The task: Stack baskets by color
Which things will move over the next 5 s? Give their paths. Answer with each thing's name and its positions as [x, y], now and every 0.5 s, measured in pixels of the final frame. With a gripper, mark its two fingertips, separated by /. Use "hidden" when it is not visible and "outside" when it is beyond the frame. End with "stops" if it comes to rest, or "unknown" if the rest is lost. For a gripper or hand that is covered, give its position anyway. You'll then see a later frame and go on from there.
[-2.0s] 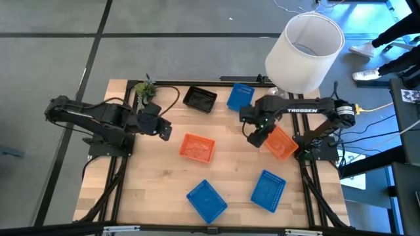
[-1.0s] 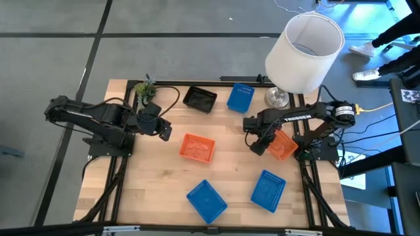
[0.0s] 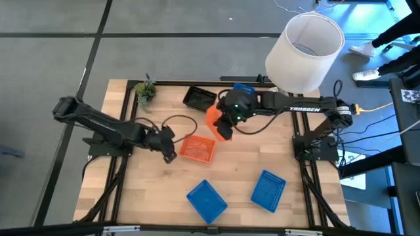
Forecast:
orange basket: [219, 123] [218, 125] [217, 123] [216, 123] [213, 135] [213, 141] [219, 138] stops
orange basket: [198, 148] [204, 148] [207, 147] [207, 147] [207, 147] [212, 145] [218, 140] stops
robot's left gripper: [172, 144]/[173, 146] [188, 150]/[190, 153] [184, 147]/[185, 150] [178, 140]/[179, 142] [169, 133]/[170, 135] [165, 132]/[166, 134] [165, 132]/[166, 134] [165, 132]/[166, 134] [165, 132]/[166, 134] [165, 135]/[166, 138] [172, 144]/[173, 147]
robot's right gripper: [214, 124]/[214, 124] [212, 125]/[212, 125] [214, 128]/[214, 128] [212, 124]/[212, 124] [205, 138]/[205, 138] [204, 143]/[204, 143] [209, 144]/[209, 143] [211, 144]/[211, 143] [210, 145]/[211, 142] [211, 135]/[212, 131] [225, 134]/[225, 130]

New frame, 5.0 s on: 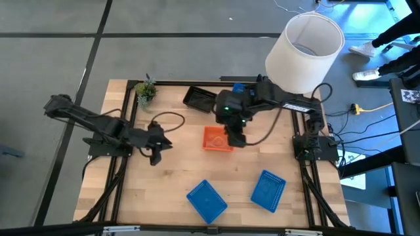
blue basket: [268, 191] [268, 191] [268, 191] [268, 191] [268, 191] [268, 191] [268, 191] [264, 189] [255, 172] [241, 113] [244, 96]
robot's left gripper: [172, 144]/[173, 147] [175, 149]/[175, 152] [175, 149]/[176, 152] [177, 146]/[178, 148] [180, 142]/[181, 145] [180, 142]/[181, 145] [180, 142]/[181, 145] [180, 142]/[181, 145] [180, 142]/[181, 145] [180, 141]/[181, 144] [182, 135]/[182, 138]
robot's right gripper: [225, 134]/[225, 130] [243, 147]/[243, 142] [263, 156]/[265, 153] [266, 169]/[268, 166] [268, 172]/[270, 169] [266, 172]/[268, 169] [265, 176]/[267, 173] [263, 173]/[264, 172] [255, 156]/[255, 156] [245, 98]/[245, 98] [246, 82]/[246, 82]

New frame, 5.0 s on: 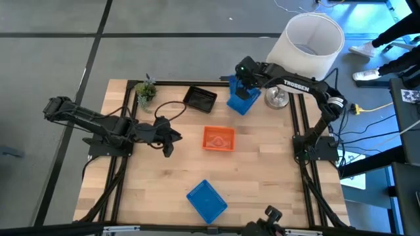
blue basket: [244, 96] [240, 94] [236, 90] [233, 93] [235, 104] [235, 104] [233, 104] [233, 107] [234, 108] [235, 110] [235, 111]
blue basket: [241, 90] [238, 90] [236, 90] [237, 93] [239, 107] [239, 117] stops
robot's right gripper: [246, 82]/[246, 82] [245, 87]/[245, 87] [237, 68]/[237, 68] [235, 71]/[235, 71] [240, 91]/[240, 91] [244, 88]/[244, 88] [244, 93]/[244, 93] [248, 105]/[248, 105] [242, 105]/[242, 105] [247, 103]/[247, 103] [248, 103]/[248, 103]

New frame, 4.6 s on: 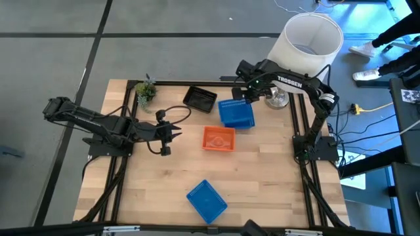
robot's left gripper: [182, 129]/[182, 132] [182, 128]/[182, 131] [182, 128]/[182, 131] [181, 127]/[182, 130] [181, 126]/[182, 130] [181, 126]/[182, 130] [181, 126]/[181, 130] [183, 122]/[184, 125] [179, 141]/[179, 145] [168, 152]/[167, 156] [163, 145]/[162, 149]
robot's right gripper: [247, 103]/[247, 103] [248, 103]/[248, 103] [248, 103]/[248, 103] [247, 108]/[247, 108] [245, 108]/[247, 108] [243, 109]/[246, 110] [236, 96]/[239, 95] [224, 94]/[226, 91] [231, 120]/[231, 116] [223, 152]/[222, 148] [218, 171]/[217, 167]

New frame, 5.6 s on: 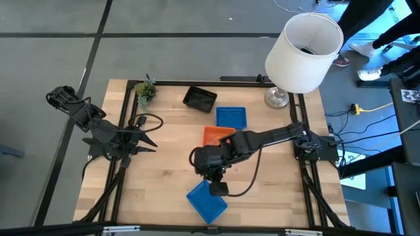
blue basket: [207, 201] [207, 201] [207, 201] [207, 201] [207, 202] [200, 197] [197, 174] [207, 148] [217, 123] [230, 109] [228, 111]
robot's right gripper: [205, 179]/[205, 179] [204, 182]/[203, 176] [202, 186]/[200, 181] [202, 186]/[200, 181] [202, 186]/[200, 182] [204, 184]/[204, 184] [212, 157]/[212, 157] [222, 120]/[222, 120] [227, 106]/[227, 106] [250, 108]/[250, 108] [244, 114]/[244, 114]

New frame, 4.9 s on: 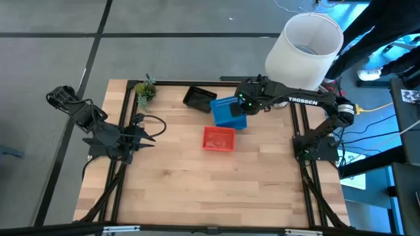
robot's left gripper: [156, 142]/[155, 146] [156, 141]/[156, 144] [156, 141]/[156, 144] [156, 141]/[156, 144] [157, 140]/[156, 144] [157, 140]/[156, 144] [157, 141]/[156, 144] [157, 141]/[156, 144] [154, 138]/[154, 142] [146, 127]/[146, 127] [142, 128]/[142, 128]
robot's right gripper: [242, 114]/[242, 114] [245, 115]/[245, 115] [242, 116]/[243, 116] [238, 118]/[238, 118] [238, 121]/[239, 121] [238, 119]/[241, 120] [236, 120]/[239, 121] [238, 124]/[241, 124] [238, 120]/[239, 118] [252, 124]/[252, 124] [272, 117]/[272, 117]

